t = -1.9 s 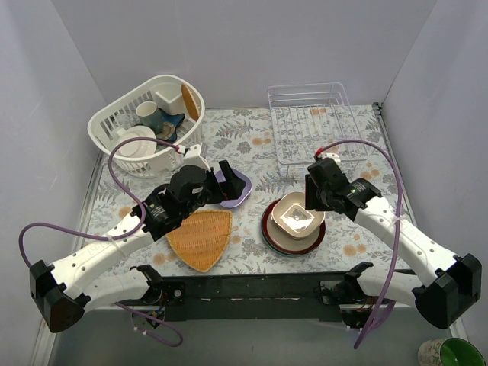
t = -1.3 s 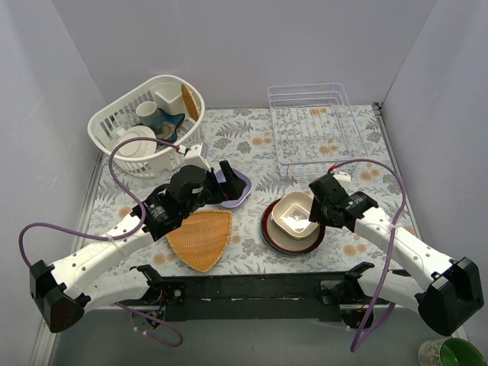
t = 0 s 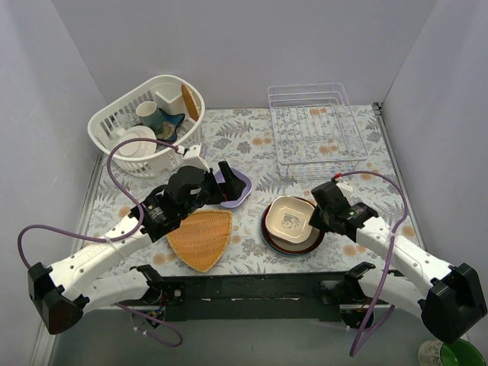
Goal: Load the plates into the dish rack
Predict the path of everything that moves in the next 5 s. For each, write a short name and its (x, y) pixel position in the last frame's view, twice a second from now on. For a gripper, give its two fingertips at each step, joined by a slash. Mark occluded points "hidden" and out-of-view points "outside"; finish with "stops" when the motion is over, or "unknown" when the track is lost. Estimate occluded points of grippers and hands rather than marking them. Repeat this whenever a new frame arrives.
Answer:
cream square dish: (291, 219) (293, 220) (292, 212) (278, 200) (260, 189) (240, 182) (229, 175) (228, 168) (230, 175) (233, 181) (234, 185)
robot's left gripper: (219, 186)/(245, 182) (218, 187)/(244, 183) (218, 187)/(243, 184) (213, 186)/(239, 182) (205, 183)/(231, 178) (200, 184)/(226, 178) (195, 186)/(222, 179) stops
robot's right gripper: (313, 222)/(313, 222) (315, 223)/(315, 223) (315, 213)/(315, 213) (301, 200)/(301, 200) (281, 187)/(281, 187) (258, 176)/(258, 176) (243, 166)/(243, 166) (239, 155)/(239, 155) (239, 161)/(239, 161) (241, 166)/(241, 166) (237, 168)/(241, 165)

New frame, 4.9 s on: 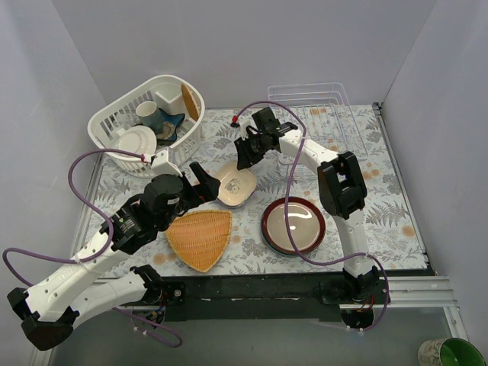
robot's left gripper: (192, 188)/(218, 180) (192, 188)/(217, 179) (210, 187)/(236, 182) (224, 193)/(249, 190) (233, 196)/(259, 195) (232, 197)/(258, 196) (232, 199)/(257, 197) (237, 206)/(261, 204) (241, 209)/(265, 207) (249, 226)/(271, 224) (260, 237)/(280, 234)
robot's right gripper: (237, 168)/(241, 165) (235, 161)/(241, 157) (273, 160)/(282, 157) (305, 209)/(315, 209) (318, 220)/(327, 221) (319, 226)/(323, 227) (322, 226)/(322, 226) (324, 226)/(324, 226) (325, 221)/(325, 221) stops

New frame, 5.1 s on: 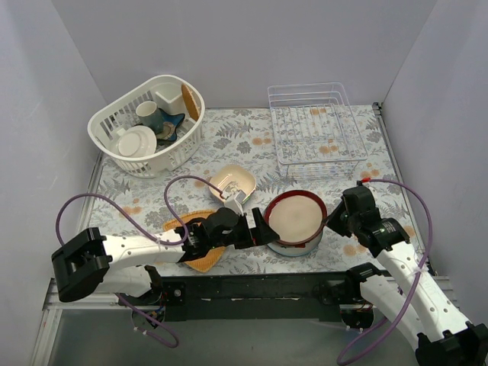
red-rimmed round plate: (295, 217) (295, 217) (295, 217) (293, 217) (291, 218) (291, 219) (291, 222) (291, 220) (291, 222) (281, 220) (277, 221)
robot's left gripper: (259, 240)/(279, 236) (267, 244)/(285, 237) (276, 242)/(291, 235) (280, 246)/(294, 240) (268, 244)/(282, 239) (266, 241)/(279, 237) (266, 240)/(278, 236) (267, 237)/(270, 236) (265, 237)/(269, 236) (254, 231)/(256, 230) (251, 229)/(253, 227)
robot's right gripper: (324, 221)/(324, 221) (323, 221)/(323, 221) (323, 220)/(323, 220) (321, 222)/(321, 222) (319, 224)/(319, 224) (318, 224)/(318, 224) (318, 228)/(318, 228) (319, 230)/(319, 230) (318, 234)/(318, 234) (308, 236)/(308, 236) (303, 239)/(304, 239)

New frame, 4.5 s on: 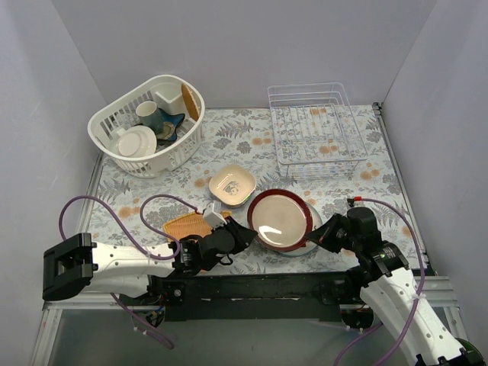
red-rimmed round plate: (280, 220) (277, 221) (275, 223) (275, 224) (275, 224) (273, 223) (274, 223) (277, 223) (280, 221) (271, 207) (261, 193)
robot's left gripper: (253, 231)/(255, 230) (250, 229)/(253, 227) (247, 230)/(250, 229) (246, 230)/(248, 229) (247, 229)/(249, 228) (245, 230)/(246, 229) (247, 235)/(259, 228) (255, 232)/(259, 230) (261, 228)/(264, 226) (254, 217)/(257, 215) (237, 196)/(239, 194)
robot's right gripper: (307, 236)/(307, 236) (303, 239)/(304, 239) (301, 239)/(303, 241) (300, 238)/(305, 242) (297, 233)/(301, 238) (296, 231)/(296, 231) (296, 231)/(296, 231) (297, 233)/(297, 233) (302, 231)/(308, 235) (302, 211)/(310, 215) (291, 189)/(302, 192)

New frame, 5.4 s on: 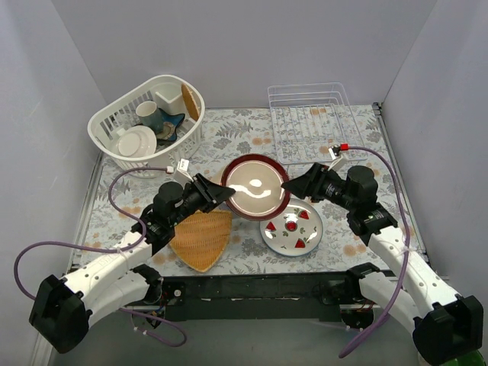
red-rimmed round plate: (255, 187) (258, 181) (260, 181) (261, 179) (272, 155) (297, 122) (283, 112) (282, 117) (276, 125) (276, 127) (275, 137)
robot's left gripper: (232, 191)/(234, 189) (236, 184)/(237, 182) (236, 185)/(238, 183) (235, 188)/(240, 180) (231, 182)/(237, 174) (228, 185)/(235, 177) (228, 188)/(235, 179) stops
robot's right gripper: (282, 184)/(291, 185) (277, 187)/(285, 189) (277, 187)/(279, 188) (277, 189)/(279, 190) (289, 157)/(292, 158) (310, 128)/(314, 128) (294, 114)/(299, 113) (292, 112)/(297, 111) (283, 126)/(287, 126) (283, 128)/(287, 127) (282, 135)/(286, 134)

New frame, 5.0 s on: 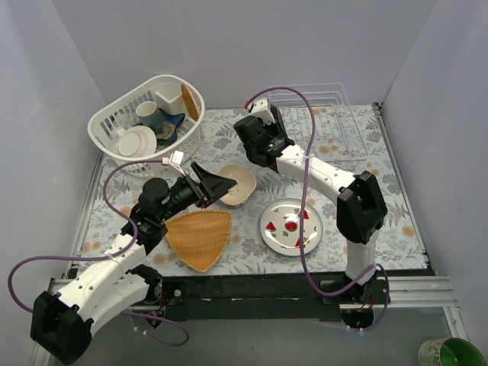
robot's left gripper: (227, 190)/(235, 181) (227, 191)/(235, 182) (227, 192)/(235, 182) (226, 194)/(234, 184) (225, 195)/(233, 185) (224, 195)/(232, 186) (224, 195)/(232, 186) (224, 195)/(232, 186) (224, 195)/(232, 186) (227, 194)/(238, 185) (249, 216)/(267, 211)
robot's right gripper: (282, 135)/(286, 134) (284, 133)/(288, 132) (285, 130)/(289, 129) (284, 130)/(288, 129) (284, 133)/(288, 132) (286, 146)/(289, 145) (286, 147)/(290, 146) (284, 149)/(291, 147) (279, 147)/(287, 145) (295, 151)/(305, 149) (314, 194)/(324, 193)

